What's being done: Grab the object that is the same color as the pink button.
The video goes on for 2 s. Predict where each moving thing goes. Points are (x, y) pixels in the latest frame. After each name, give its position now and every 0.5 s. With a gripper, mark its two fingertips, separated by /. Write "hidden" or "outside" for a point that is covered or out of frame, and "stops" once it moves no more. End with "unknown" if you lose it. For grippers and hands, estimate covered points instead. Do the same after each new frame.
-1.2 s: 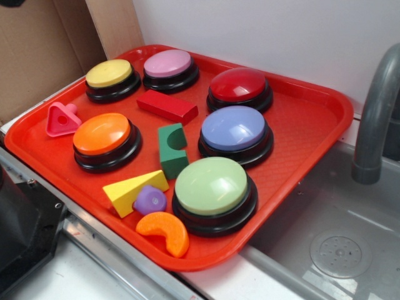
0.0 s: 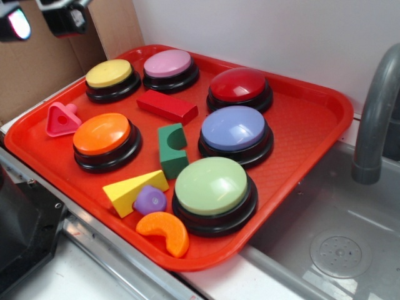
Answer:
robot's right gripper: (28, 40)/(74, 35) (40, 85)/(86, 79) (42, 106)/(85, 97) (46, 120)/(88, 113) (52, 125)/(79, 117)

